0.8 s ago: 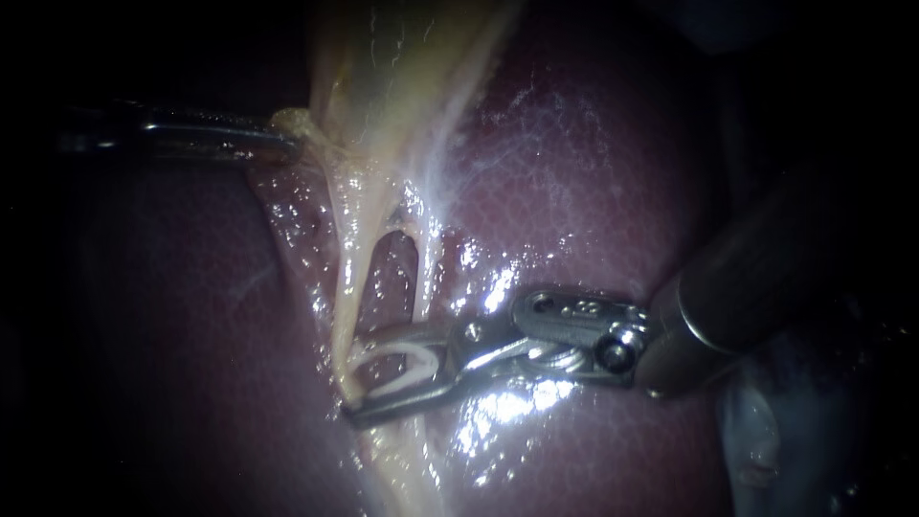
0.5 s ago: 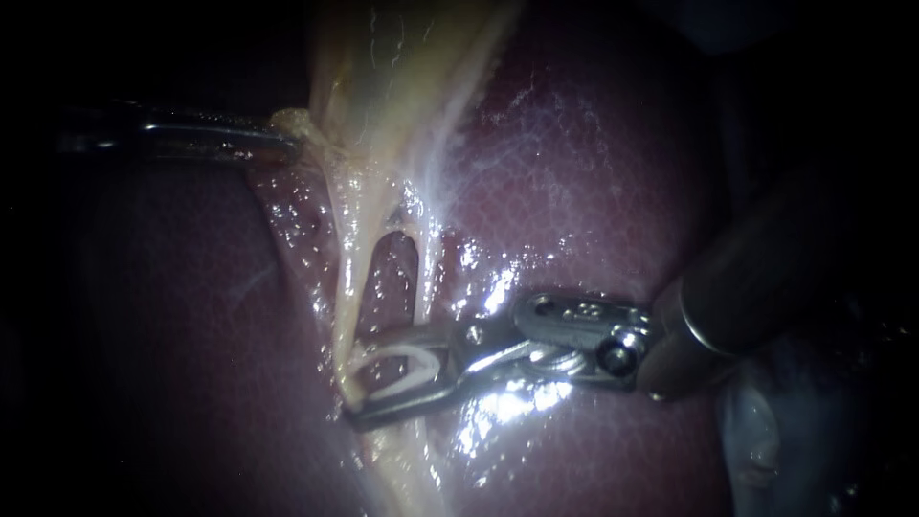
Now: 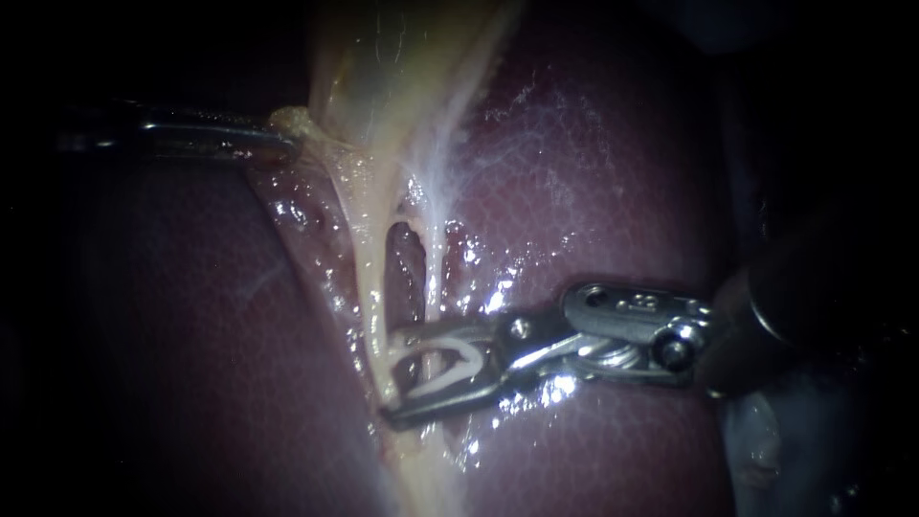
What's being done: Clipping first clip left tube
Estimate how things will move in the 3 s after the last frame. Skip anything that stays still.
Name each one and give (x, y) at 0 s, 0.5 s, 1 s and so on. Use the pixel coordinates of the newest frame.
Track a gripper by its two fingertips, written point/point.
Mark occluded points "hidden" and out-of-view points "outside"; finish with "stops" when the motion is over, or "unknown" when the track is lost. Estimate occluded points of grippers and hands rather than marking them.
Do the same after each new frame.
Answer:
white surgical clip: (438, 365) (462, 355) (438, 358) (408, 386) (393, 399) (398, 394) (401, 396)
right gripper: (388, 339)/(385, 418) (415, 329)/(412, 406) (396, 332)/(395, 404) (362, 362)/(372, 436) (342, 384)/(356, 447) (341, 394)/(350, 432) (340, 402)/(345, 428)

